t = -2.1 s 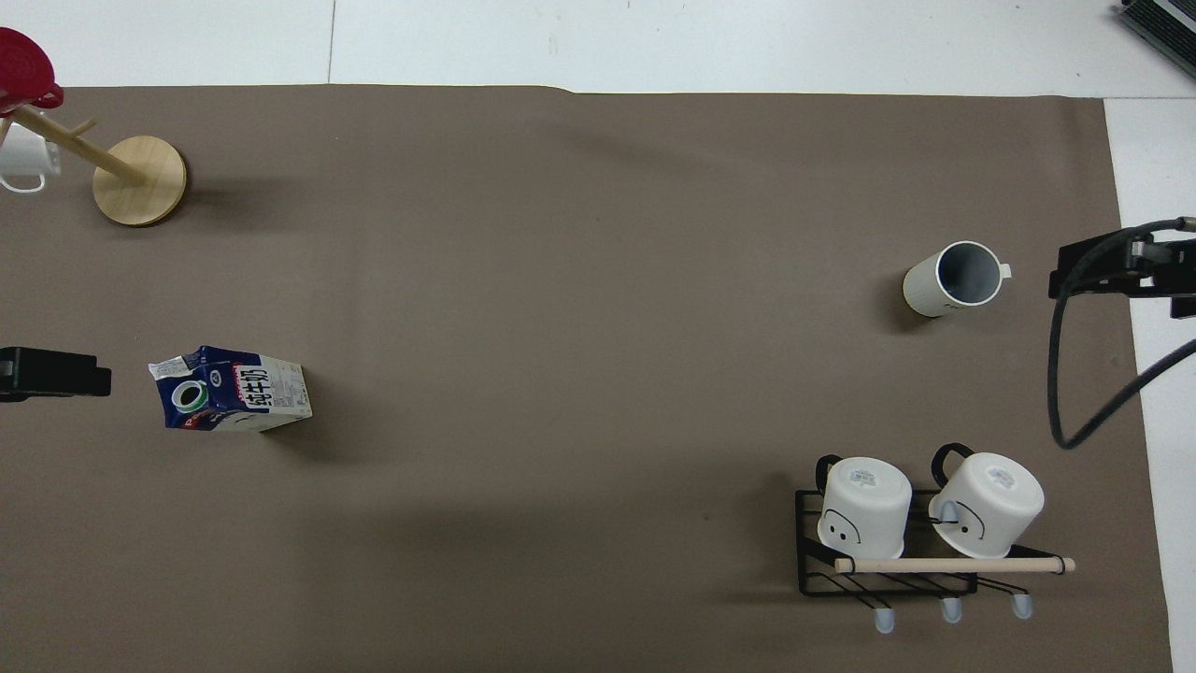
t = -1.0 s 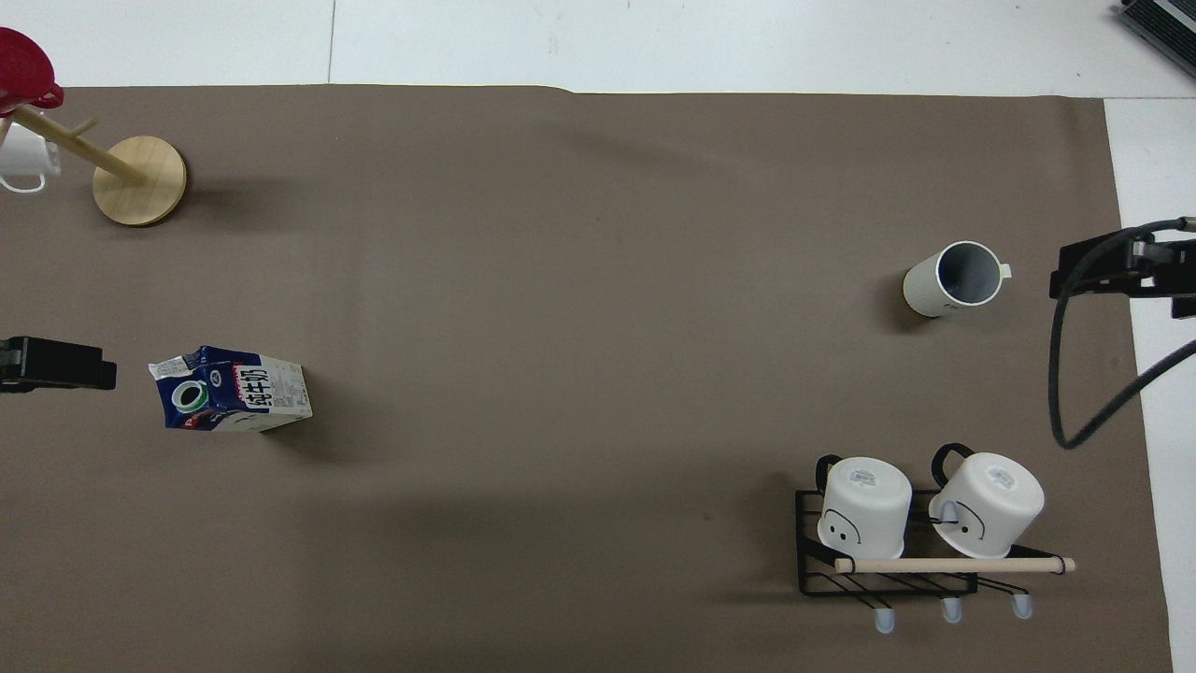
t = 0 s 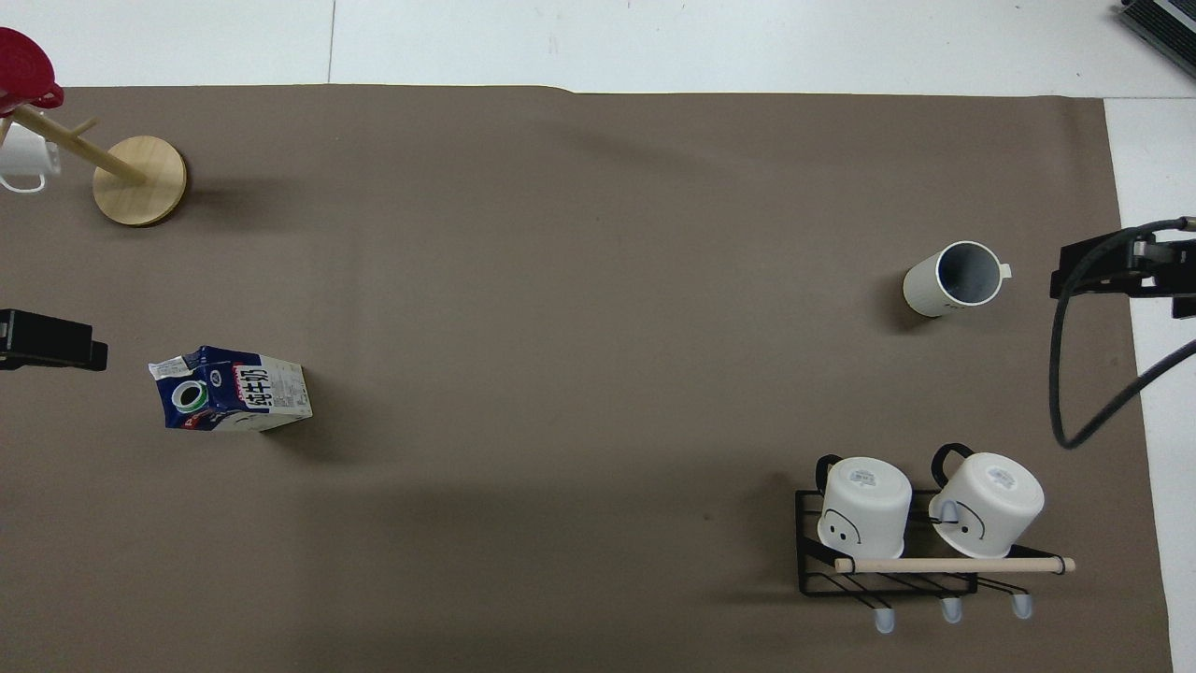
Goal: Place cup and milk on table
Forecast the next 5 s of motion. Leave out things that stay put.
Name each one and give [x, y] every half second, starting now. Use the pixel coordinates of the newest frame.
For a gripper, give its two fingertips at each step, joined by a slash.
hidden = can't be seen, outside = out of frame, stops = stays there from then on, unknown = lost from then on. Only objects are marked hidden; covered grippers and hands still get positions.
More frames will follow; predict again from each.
robot's right gripper: [1177, 303]/[1062, 284] [1177, 303]/[1062, 284] [1177, 303]/[1062, 284] [1178, 303]/[1063, 284] [1179, 303]/[1064, 284] [1181, 303]/[1066, 284] [1183, 303]/[1067, 284] [1188, 279]/[1076, 257] [1131, 217]/[1036, 200] [1031, 235]/[953, 225] [980, 268]/[910, 260]

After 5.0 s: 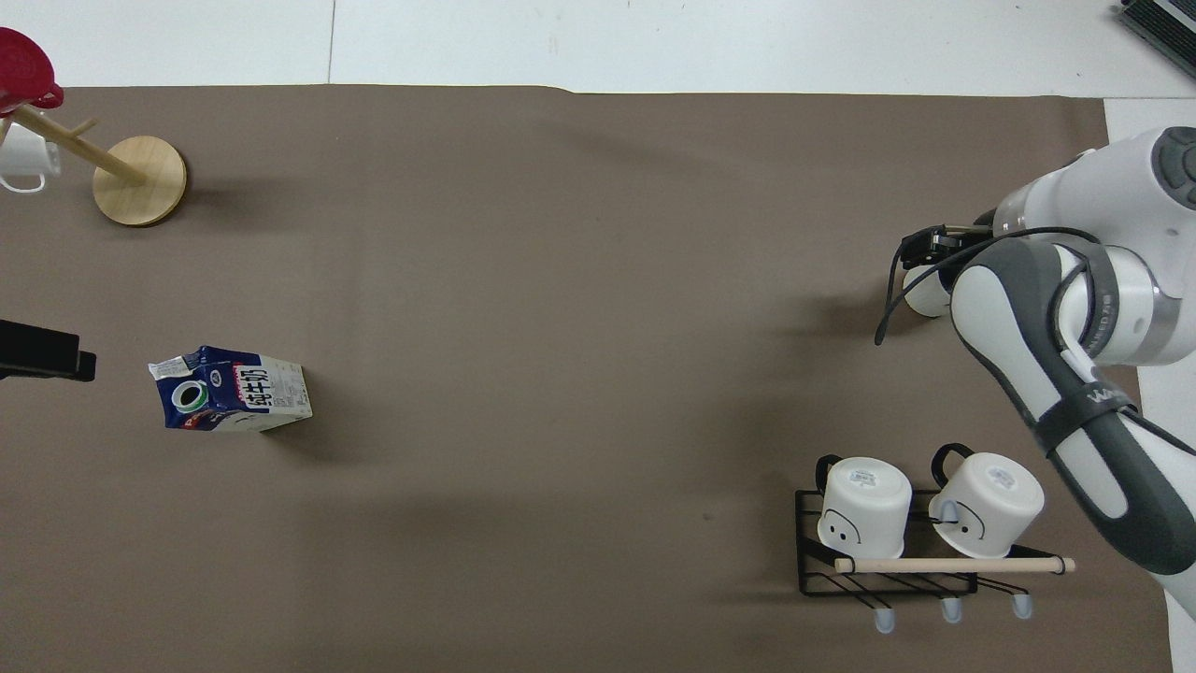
white cup with grey interior: [955, 279] [955, 279] [952, 277] [953, 275] [923, 267] [819, 283] [737, 302] [708, 308] hidden hidden hidden
robot's left gripper: [81, 367]/outside [81, 367]/outside [80, 367]/outside [80, 367]/outside [81, 368]/outside [85, 368]/outside [85, 368]/outside [88, 368]/outside [127, 397]/[22, 404] [187, 407]/[93, 414] [223, 396]/[139, 403]
robot's right gripper: [977, 270]/[908, 261] [962, 281]/[895, 273] [929, 276]/[908, 273] [924, 272]/[921, 271] [901, 261]/[897, 260] [786, 275]/[783, 274] [715, 288]/[711, 287] [625, 299]/[622, 298] [569, 322]/[566, 321] [556, 323]/[553, 321] [563, 325]/[552, 319]

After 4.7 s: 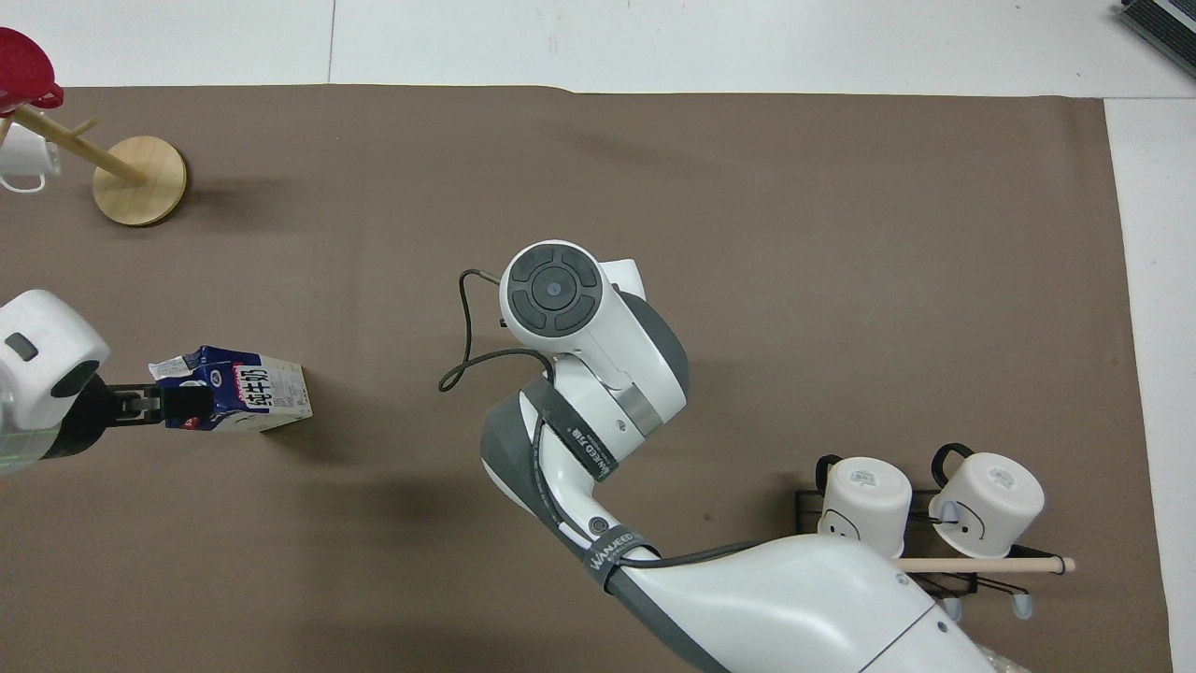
blue and white milk carton: [232, 389] [232, 389] [232, 389] [233, 390] [293, 359] [397, 337] [447, 326] stops
robot's left gripper: [203, 399]/[113, 406] [231, 395]/[149, 402] [231, 386]/[157, 392] [224, 380]/[176, 384] [277, 345]/[237, 352] [423, 320]/[384, 327] [448, 308]/[409, 312] [449, 310]/[411, 312] [461, 315]/[419, 317] [476, 304]/[396, 308] [373, 315]/[278, 316]
robot's right gripper: [558, 323]/[555, 322] [574, 332]/[540, 311] [624, 295]/[562, 249] [837, 255]/[761, 212] [1048, 256]/[955, 230] [1133, 284]/[1026, 261] [1139, 300]/[1031, 277] [1140, 304]/[1033, 286] stops

